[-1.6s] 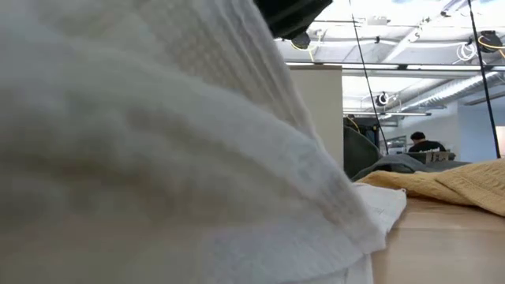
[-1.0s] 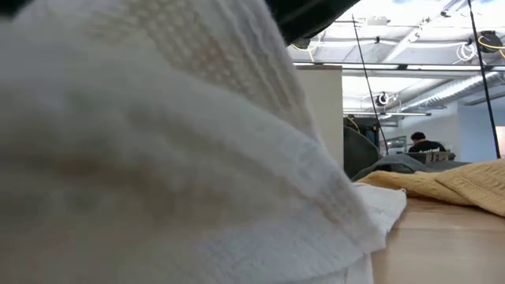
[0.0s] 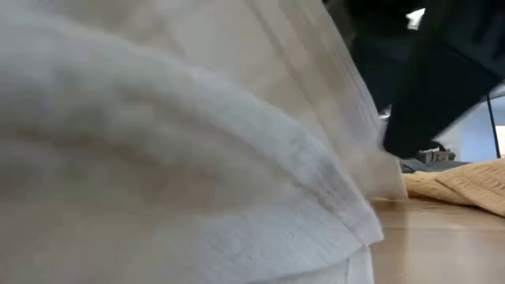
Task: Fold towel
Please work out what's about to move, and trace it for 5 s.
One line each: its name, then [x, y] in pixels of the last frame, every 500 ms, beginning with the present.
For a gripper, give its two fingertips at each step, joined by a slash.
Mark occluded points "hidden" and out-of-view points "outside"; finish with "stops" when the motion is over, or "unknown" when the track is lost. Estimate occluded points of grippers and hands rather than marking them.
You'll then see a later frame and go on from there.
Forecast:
white and beige plaid towel: [185, 142] [182, 145] [179, 148] [172, 155] [199, 144] [269, 106] [310, 76] [305, 60] [307, 59] [302, 61] [307, 76]
robot's right gripper: [396, 145]/[350, 139] [395, 74]/[340, 87] [117, 90]/[143, 117] [179, 268]/[171, 250] outside outside outside outside outside outside outside

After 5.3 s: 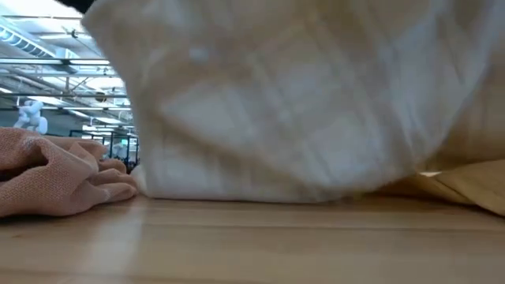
white and beige plaid towel: [308, 95] [266, 154] [233, 201] stops
robot's left gripper: [115, 9]/[114, 8] outside outside [4, 54]/outside [85, 60]/[74, 60] [93, 41]/[83, 38] [113, 7]/outside [111, 8]/outside [104, 9]/outside [107, 69]/[101, 62] [104, 70]/[97, 63]
robot's right gripper: outside outside outside outside/[458, 75] [345, 89]/[320, 107] [308, 59]/[295, 88] [319, 21]/[298, 63] outside/[271, 21] [389, 79]/[346, 97] [238, 94]/[230, 86] [203, 117]/[198, 110]

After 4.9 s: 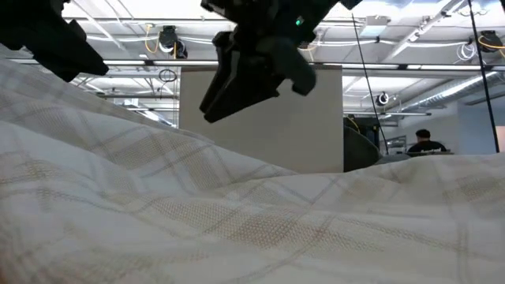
white cardboard box: [260, 125] [260, 125] [260, 125] [260, 124] [257, 119] [254, 117] [252, 124] stops
robot's left gripper: [105, 70]/[97, 63] [87, 64]/[76, 55] [84, 63]/[72, 54] [89, 63]/[80, 54] [97, 66]/[88, 58] [79, 71]/[68, 62] [79, 72]/[68, 63] [64, 128]/[55, 125] [42, 142]/[31, 139] stops
robot's right gripper: [209, 117]/[203, 110] [192, 137]/[183, 131] [206, 149]/[197, 145] [189, 136]/[189, 136] [182, 132]/[179, 130] [179, 143]/[170, 136] [189, 171]/[179, 160] [193, 144]/[181, 136] [184, 168]/[172, 158] [180, 165]/[174, 160] [180, 163]/[179, 162]

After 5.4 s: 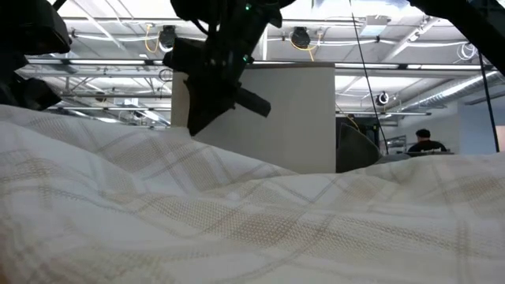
white cardboard box: [252, 124] [259, 125] [270, 126] stops
robot's left gripper: [31, 148]/[18, 145] outside outside outside [10, 150]/outside [23, 145]/[5, 142] [28, 143]/[11, 141] [28, 144]/[11, 141] [29, 143]/[12, 141] [18, 138]/outside outside
robot's right gripper: [190, 133]/[190, 133] [190, 135]/[188, 134] [274, 154]/[259, 149] [299, 152]/[288, 148] [346, 193]/[323, 183] [391, 222]/[347, 199] [322, 130]/[297, 119] [323, 37]/[299, 43] [398, 36]/[375, 50] [487, 93]/[444, 109] outside

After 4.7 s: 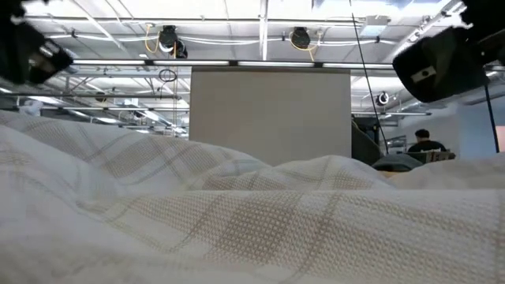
white and beige plaid towel: [241, 209] [241, 209] [241, 209] [241, 209] [255, 199] [282, 172] [288, 158] [283, 139] [299, 103] [321, 75] [330, 53]
robot's left gripper: [17, 82]/outside [39, 24]/[14, 8] outside outside outside outside outside outside outside outside outside
robot's right gripper: [501, 67]/[442, 90] outside outside outside outside outside outside outside outside outside outside

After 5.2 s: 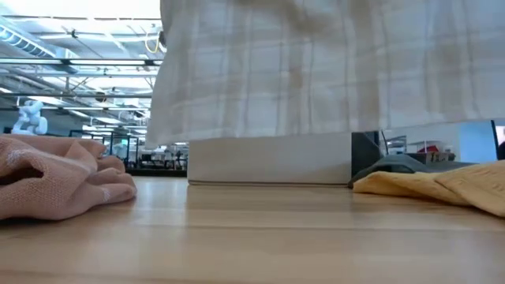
white and beige plaid towel: [331, 43] [327, 67] [272, 91] [258, 179] [252, 215] stops
robot's left gripper: outside outside outside outside [108, 46]/[85, 41] [192, 89]/[181, 84] [211, 111]/[200, 110] [212, 155]/[198, 159] [215, 153]/[201, 157] stops
robot's right gripper: outside outside outside outside outside [476, 118]/[466, 124] [502, 135]/[496, 141] outside/[502, 155] outside [490, 130]/[490, 130] outside

